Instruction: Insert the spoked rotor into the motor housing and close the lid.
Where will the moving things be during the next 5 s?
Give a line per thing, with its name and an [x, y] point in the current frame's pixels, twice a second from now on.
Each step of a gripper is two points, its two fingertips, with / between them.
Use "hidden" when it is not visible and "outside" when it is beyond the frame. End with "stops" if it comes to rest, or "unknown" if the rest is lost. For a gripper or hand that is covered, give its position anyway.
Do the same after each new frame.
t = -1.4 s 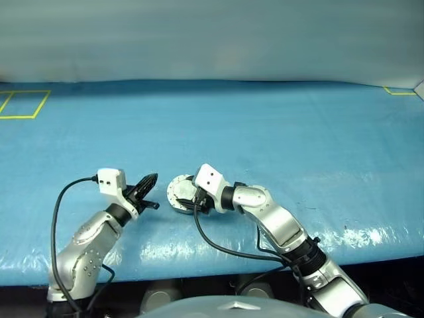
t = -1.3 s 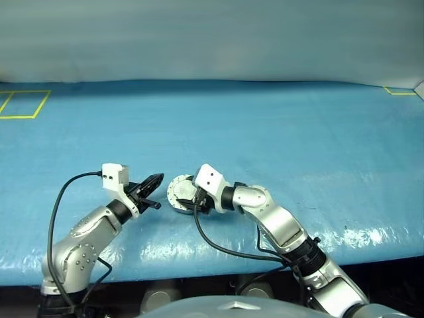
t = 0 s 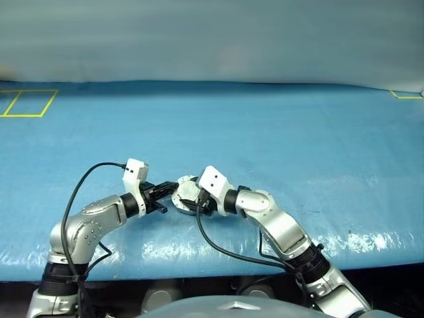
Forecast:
round silver motor housing: [189, 195] [189, 195] [188, 195] [187, 194] [185, 192] [185, 190] [186, 189] [188, 187] [188, 185] [197, 172] [200, 151]
left gripper: [178, 184]/[176, 189] [178, 185]/[175, 190] [176, 186]/[173, 191] [174, 185]/[171, 190] [172, 185]/[170, 191] [172, 184]/[170, 189] [173, 184]/[171, 190] [174, 185]/[172, 189] [174, 180]/[172, 185] [166, 163]/[164, 170] [167, 164]/[168, 176]
right gripper: [180, 199]/[189, 179] [192, 205]/[205, 187] [204, 207]/[218, 196] [198, 193]/[204, 202] [191, 195]/[196, 204] [194, 196]/[198, 204] [193, 193]/[198, 202] [191, 192]/[197, 202] [194, 192]/[199, 201] [204, 177]/[208, 186] [207, 156]/[211, 166]

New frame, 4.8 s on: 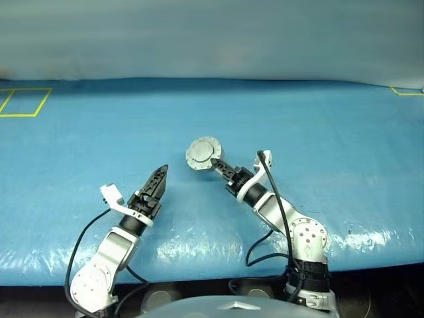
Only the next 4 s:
round silver motor housing: [204, 154] [193, 146] [180, 157] [170, 168] [170, 170] [154, 146] [159, 136] [159, 137] [161, 142]
left gripper: [168, 165]/[166, 174] [166, 162]/[171, 178] [169, 159]/[175, 178] [173, 158]/[178, 177] [173, 159]/[176, 176] [157, 137]/[160, 149] [163, 125]/[164, 137] [153, 135]/[160, 147] [129, 176]/[153, 178]
right gripper: [211, 159]/[214, 168] [201, 152]/[205, 163] [190, 163]/[195, 175] [181, 173]/[188, 185] [185, 168]/[191, 180] [205, 176]/[229, 166] [209, 181]/[235, 170] [212, 185]/[237, 173] [213, 188]/[238, 176]

